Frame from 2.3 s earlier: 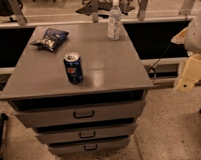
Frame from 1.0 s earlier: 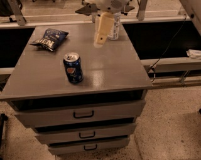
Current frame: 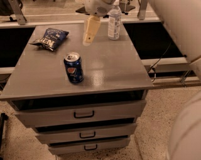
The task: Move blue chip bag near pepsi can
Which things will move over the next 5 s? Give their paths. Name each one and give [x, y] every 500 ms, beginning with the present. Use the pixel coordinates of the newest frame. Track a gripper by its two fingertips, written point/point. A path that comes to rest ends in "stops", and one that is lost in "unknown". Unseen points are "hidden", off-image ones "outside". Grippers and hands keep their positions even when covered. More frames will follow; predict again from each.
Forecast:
robot gripper: [86, 44]/[76, 1] [78, 42]/[67, 1] [68, 43]/[59, 5] [59, 48]/[61, 16] [50, 51]/[59, 22] [43, 51]/[55, 26] [39, 52]/[53, 29] [43, 50]/[53, 34] [48, 46]/[53, 36] [51, 40]/[53, 37] [54, 38]/[56, 36]

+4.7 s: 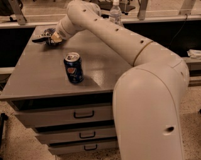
blue chip bag: [49, 37] [54, 39] [60, 45] [70, 49] [78, 53] [82, 55] [84, 55] [85, 56] stops
robot gripper: [52, 39]/[54, 36] [57, 40]/[59, 38] [65, 46]/[67, 43] [76, 52]/[77, 49] [84, 58]/[85, 54] [88, 59]/[90, 55] [92, 60]/[93, 56] [93, 61]/[94, 56] [97, 67]/[95, 50] [102, 73]/[98, 42] [111, 72]/[107, 38]

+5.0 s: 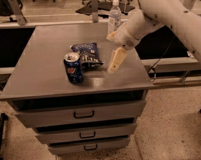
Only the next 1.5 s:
robot gripper: [111, 72]/[107, 38] [118, 75]/[118, 37] [118, 76]/[119, 37] [117, 76]/[116, 37]

